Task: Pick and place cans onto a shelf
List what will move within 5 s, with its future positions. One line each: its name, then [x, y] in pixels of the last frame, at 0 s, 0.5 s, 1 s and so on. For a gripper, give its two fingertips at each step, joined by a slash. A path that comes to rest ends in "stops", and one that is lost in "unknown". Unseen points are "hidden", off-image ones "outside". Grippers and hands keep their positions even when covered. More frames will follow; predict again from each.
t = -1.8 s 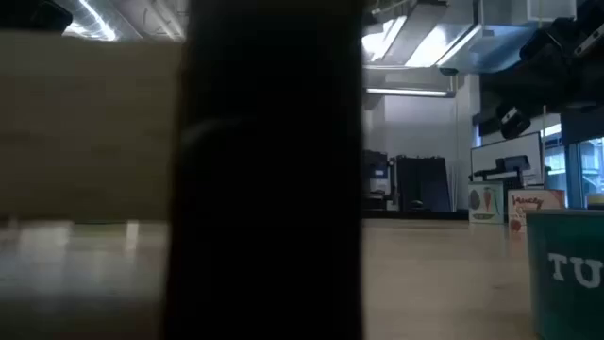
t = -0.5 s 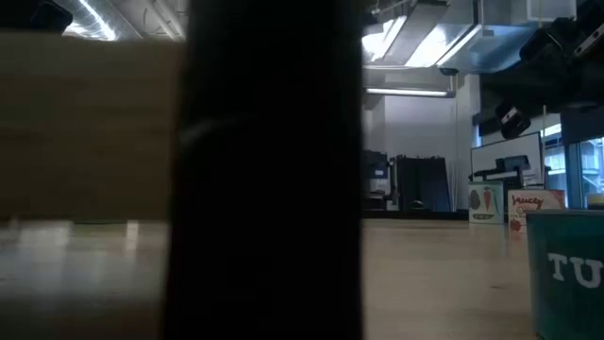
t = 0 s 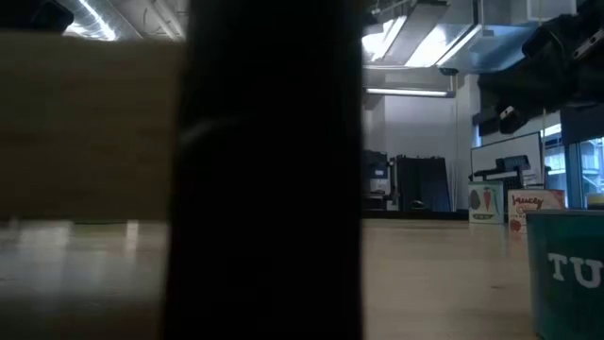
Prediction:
left gripper: [74, 17]/[70, 24] [79, 19]/[75, 25] [125, 34]/[117, 40] [98, 26]/[91, 28] [76, 18]/[69, 18] [68, 45]/[59, 45] [109, 66]/[97, 66] [113, 76]/[98, 76] [118, 87]/[99, 87] stops
right gripper: [478, 79]/[481, 87] [481, 48]/[484, 54] [447, 41]/[451, 46] [404, 50]/[408, 56] [365, 64]/[371, 70] [352, 64]/[359, 68] [412, 94]/[417, 96] [404, 99]/[410, 102] [397, 105]/[403, 109] [338, 142]/[351, 141] [314, 157]/[334, 156]

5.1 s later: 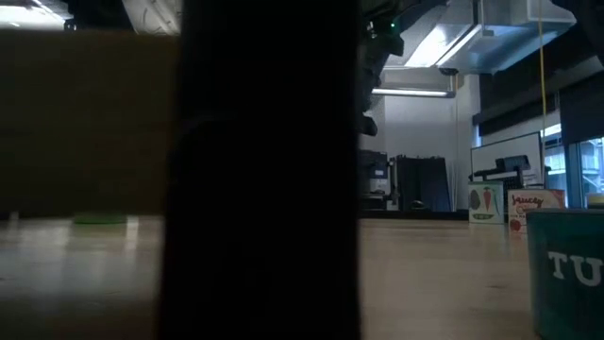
light green labelled can: hidden hidden hidden hidden hidden hidden hidden hidden hidden [168, 11] [139, 9]
right gripper: [310, 161]/[330, 159] [305, 174]/[328, 172] [304, 181]/[327, 179] [307, 184]/[325, 182] [306, 183]/[323, 181] [301, 171]/[319, 169] [283, 125]/[302, 123] [255, 68]/[279, 67] [221, 33]/[258, 32] outside outside

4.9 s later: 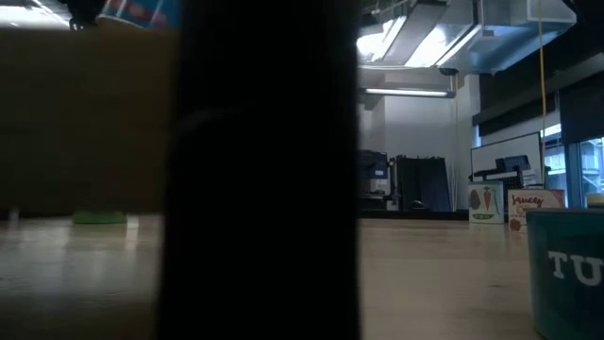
light green labelled can: [142, 9] [130, 8] [117, 9] [119, 14] [128, 19] [134, 25] [132, 23] [131, 23] stops

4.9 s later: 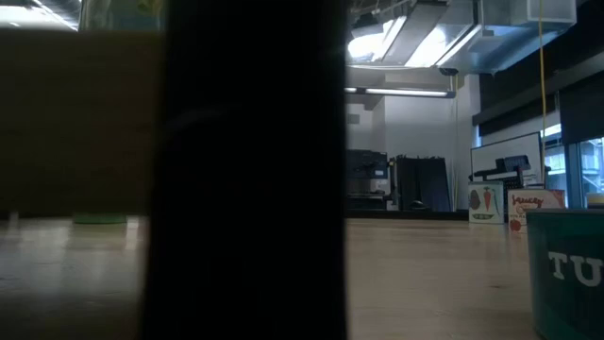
light green labelled can: [127, 23] [127, 23] [126, 23] [126, 23] [126, 23] [144, 23] [159, 23] stops

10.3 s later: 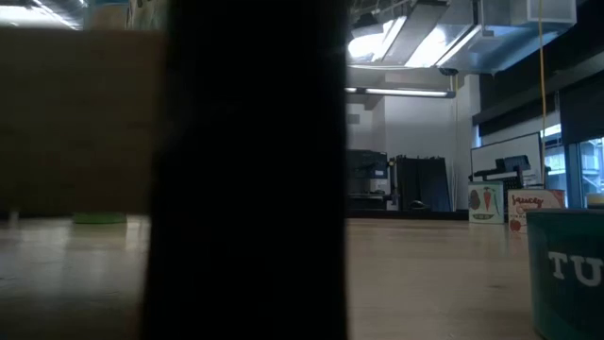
cherries can: [113, 5] [86, 7] [59, 9] [31, 11] [40, 17] [19, 22] [16, 23] [16, 23] [16, 23] [16, 23] [31, 23]

